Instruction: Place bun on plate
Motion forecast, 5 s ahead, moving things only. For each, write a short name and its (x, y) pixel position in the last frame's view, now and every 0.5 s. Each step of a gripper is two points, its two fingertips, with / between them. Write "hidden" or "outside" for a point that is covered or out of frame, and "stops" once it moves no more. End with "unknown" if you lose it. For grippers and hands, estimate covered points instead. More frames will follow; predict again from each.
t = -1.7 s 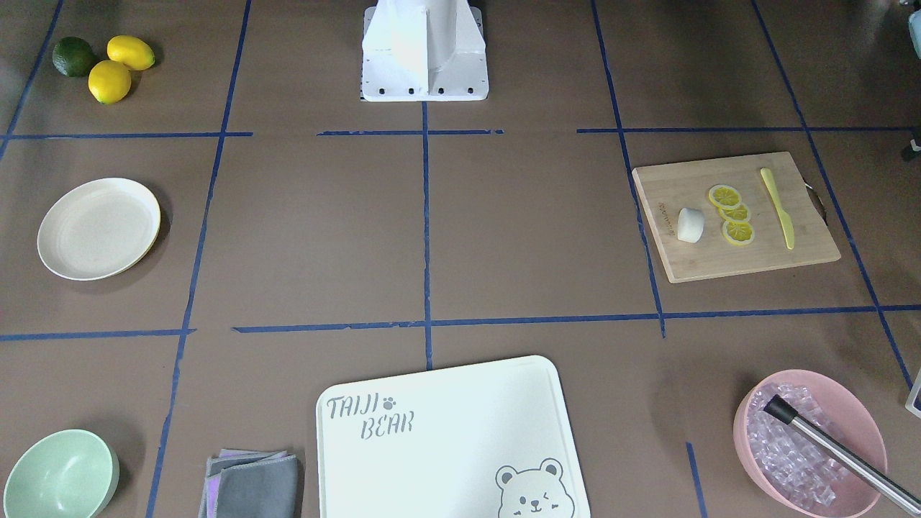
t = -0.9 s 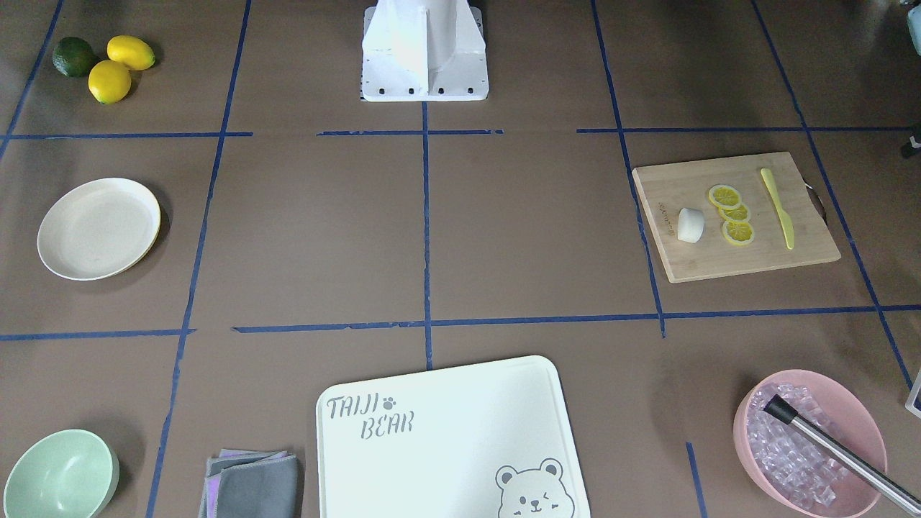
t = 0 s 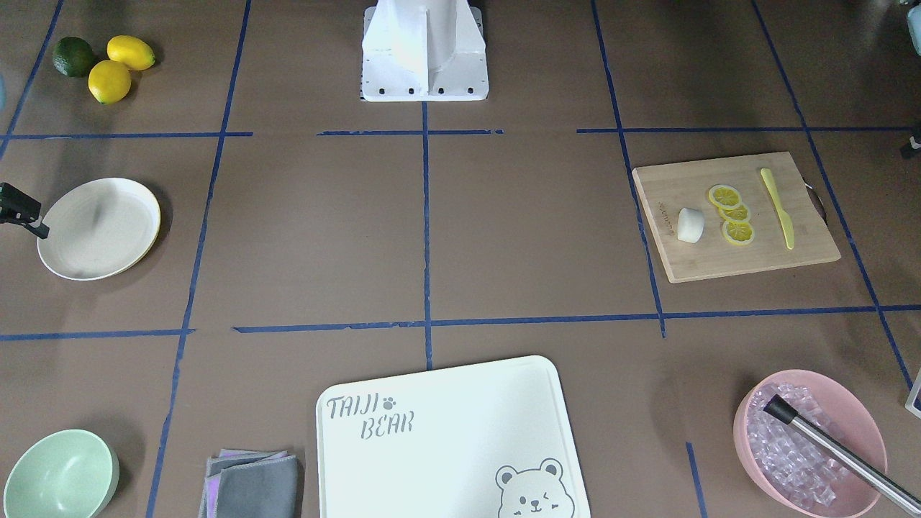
round white plate: (99, 229) (99, 229) (99, 229) (184, 238) (268, 247) (345, 247) (413, 236) (432, 233) stops
robot's right gripper: (50, 234)/outside (58, 235)/(21, 245) (49, 240)/(46, 241) (76, 239)/(74, 240) (175, 267)/(173, 268) (314, 262)/(312, 262) (375, 241)/(373, 242) (387, 232)/(375, 235) (352, 246)/(304, 253) (181, 284)/(118, 298) outside

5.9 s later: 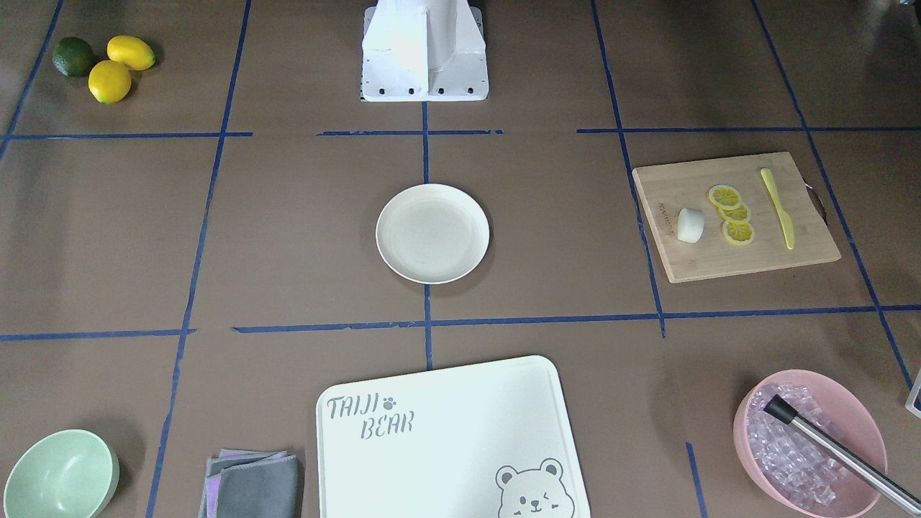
small white bun: (691, 224) (691, 224) (691, 224) (691, 224) (691, 224) (691, 224) (679, 228) (665, 233) (655, 236) hidden (435, 226)
robot's left gripper: outside outside/(916, 175) (841, 215)/(787, 203) (739, 221)/(691, 211) (722, 222)/(675, 211) (712, 230)/(669, 220) (692, 230)/(679, 227) (670, 235)/(658, 233) (568, 235)/(555, 235) (458, 226)/(445, 227) (444, 228)/(426, 229)

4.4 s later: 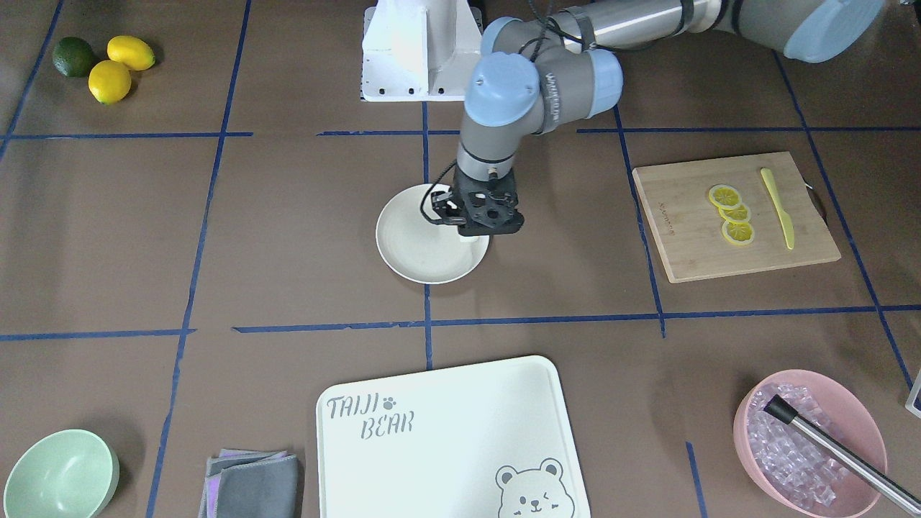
robot's left gripper: (466, 227)/(453, 228) (444, 227)/(428, 228) (462, 228)/(414, 230) (547, 238)/(497, 234) (755, 250)/(701, 237) outside/(891, 201) outside outside stops

